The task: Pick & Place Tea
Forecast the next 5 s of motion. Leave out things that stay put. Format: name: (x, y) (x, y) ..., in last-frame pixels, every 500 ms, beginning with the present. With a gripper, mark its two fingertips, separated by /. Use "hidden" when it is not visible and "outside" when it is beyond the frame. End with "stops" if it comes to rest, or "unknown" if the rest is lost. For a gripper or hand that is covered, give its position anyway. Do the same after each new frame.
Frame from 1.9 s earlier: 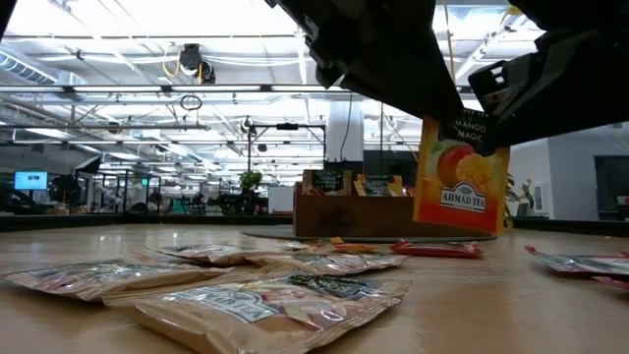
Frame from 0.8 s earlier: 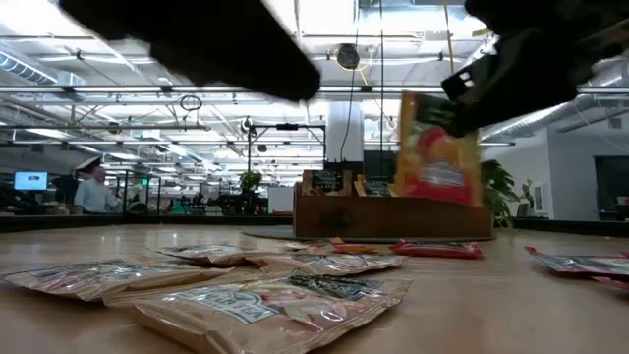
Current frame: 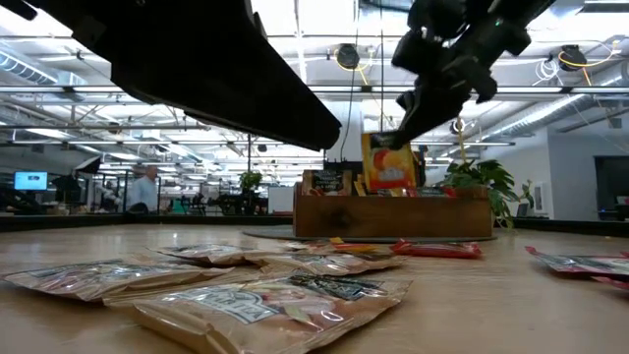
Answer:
orange mango tea packet: (389, 163) (381, 205) (380, 206) (380, 204) (380, 208) (381, 209) (381, 209) (381, 209) (381, 209) (381, 209) hidden
tan tea packet: (267, 307) (267, 307) (267, 307) (267, 307) (267, 307) (267, 307) (301, 300) (376, 286) (411, 283) (425, 290) (425, 291)
robot's left gripper: (340, 140)/(341, 138) (333, 151)/(333, 151) (333, 152)/(333, 150) (333, 151)/(334, 149) (328, 159)/(331, 156) (225, 190)/(215, 178) (207, 334)/(199, 337) (278, 299)/(277, 300) (302, 281)/(304, 282) (322, 241)/(324, 241) (412, 142)/(418, 131)
robot's right gripper: (394, 145)/(394, 145) (388, 190)/(388, 190) (387, 191)/(387, 191) (389, 173)/(388, 170) (428, 110)/(413, 116) (506, 134)/(472, 150) (513, 160)/(470, 188) (486, 221)/(458, 249) (538, 293)/(514, 316) (521, 254)/(494, 273) (619, 216)/(551, 237)

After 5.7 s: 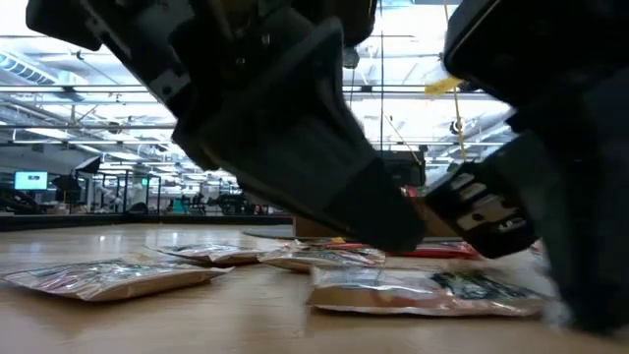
tan tea packet: (425, 291) (315, 279) (298, 275) (323, 267) (369, 268) (389, 241) (392, 211) (359, 191) (325, 172) (335, 163) (338, 167)
robot's left gripper: (414, 247)/(420, 245) (383, 273)/(387, 273) (277, 251)/(272, 252) (277, 279)/(275, 282) (312, 342)/(312, 350) (337, 319)/(339, 326) (324, 260)/(322, 264) (293, 276)/(288, 282) (276, 287)/(270, 295) stops
robot's right gripper: (552, 352)/(536, 352) (406, 311)/(406, 311) (410, 259)/(408, 259) (393, 248)/(377, 262) (389, 255)/(377, 266) (390, 268)/(389, 269) (392, 145)/(392, 145) (343, 122)/(343, 122) (342, 165)/(342, 165) (348, 130)/(348, 130) (356, 145)/(356, 145)

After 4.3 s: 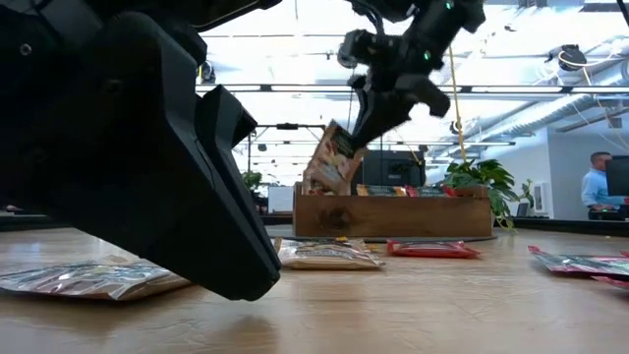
tan tea packet: (333, 162) (337, 165) (336, 180) (324, 189) (320, 193) (319, 197) (319, 198) (319, 198) (320, 203) stops
robot's left gripper: (277, 287)/(271, 295) (275, 287)/(269, 295) (267, 293)/(260, 301) (263, 297)/(256, 306) (256, 300)/(249, 309) (242, 304)/(234, 313) (200, 314)/(187, 327) (215, 311)/(205, 322) stops
robot's right gripper: (351, 147)/(351, 147) (351, 132)/(351, 132) (352, 169)/(352, 169) (338, 186)/(338, 186) (333, 183)/(330, 179) (323, 157)/(323, 152) (318, 165)/(318, 165) (309, 173)/(309, 173) (299, 194)/(299, 194) (297, 190)/(297, 190) (311, 193)/(311, 193)

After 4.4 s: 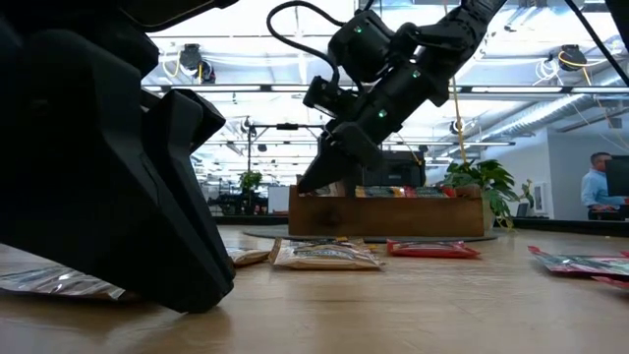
tan tea packet: (325, 255) (325, 255) (325, 255) (325, 255) (325, 255) (325, 255) (325, 255) (325, 255) (314, 268) (289, 298) (305, 307)
tan tea packet: (103, 279) (96, 274) (88, 269) (81, 265) stops
robot's left gripper: (213, 313)/(202, 324) (214, 313)/(203, 324) (214, 313)/(204, 324) (198, 194)/(199, 198) (257, 154)/(261, 156) (277, 181)/(280, 182) (293, 184)/(297, 184) (329, 229)/(333, 230) (310, 267)/(314, 269) (353, 227)/(356, 225) (500, 131)/(513, 119)
robot's right gripper: (295, 190)/(295, 190) (308, 194)/(308, 194) (312, 192)/(312, 192) (369, 153)/(369, 153) (471, 189)/(471, 189) (473, 210)/(473, 210) (460, 186)/(460, 186) (519, 140)/(519, 140) (541, 139)/(541, 139) (554, 131)/(554, 131) outside

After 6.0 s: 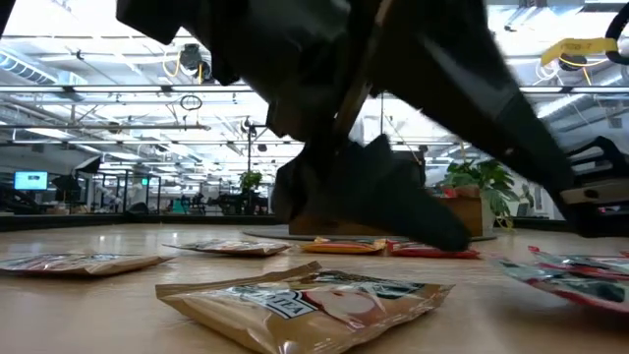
red strawberry tea packet: (582, 285) (565, 275) (553, 265) (533, 202) (516, 110) (506, 67) (503, 79) (499, 89) (539, 67) (535, 51) (528, 44)
robot's left gripper: (469, 248)/(566, 189) (441, 278)/(519, 239) (493, 267)/(554, 239) (498, 173)/(501, 171) (470, 65)/(472, 63) (481, 48)/(482, 47) (480, 57)/(481, 56) (473, 64)/(486, 52) (431, 47)/(469, 27) (482, 16)/outside (485, 33)/(509, 15)
robot's right gripper: outside outside outside (595, 273)/(595, 273) (595, 39)/(538, 70) (544, 43)/(476, 96) (536, 70)/(490, 99) (510, 85)/(508, 86) (550, 81)/(549, 82) (547, 62)/(546, 63) (548, 53)/(547, 54)

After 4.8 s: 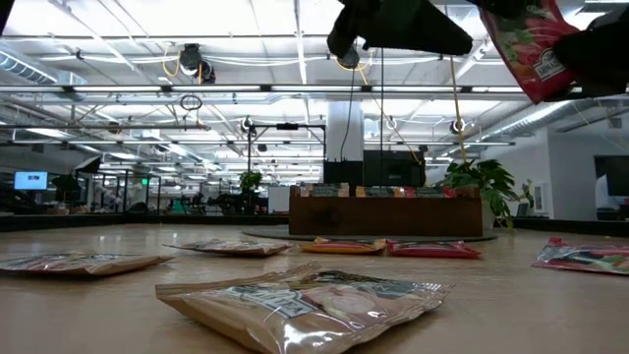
red strawberry tea packet: (533, 41) (521, 47) (470, 102) (473, 130) (478, 132) (467, 139) (459, 145) (452, 151) (441, 137) (438, 163) (436, 192)
robot's left gripper: (474, 43)/(524, 6) (485, 39)/(487, 39) (437, 84)/(438, 84) (440, 108)/(440, 108) (440, 109)/(440, 109) (429, 121)/(429, 121) (429, 122)/(429, 122) (423, 108)/(435, 105) (361, 12)/outside (413, 40)/(417, 35) (394, 79)/(394, 79)
robot's right gripper: (547, 53)/(546, 54) (541, 60)/(536, 61) (542, 81)/(510, 97) (497, 87)/(460, 107) (475, 81)/(450, 94) (476, 89)/(453, 99) (470, 111)/(460, 116) (458, 133)/(458, 133) (441, 119)/(441, 119) (440, 155)/(440, 155) (438, 187)/(438, 187)

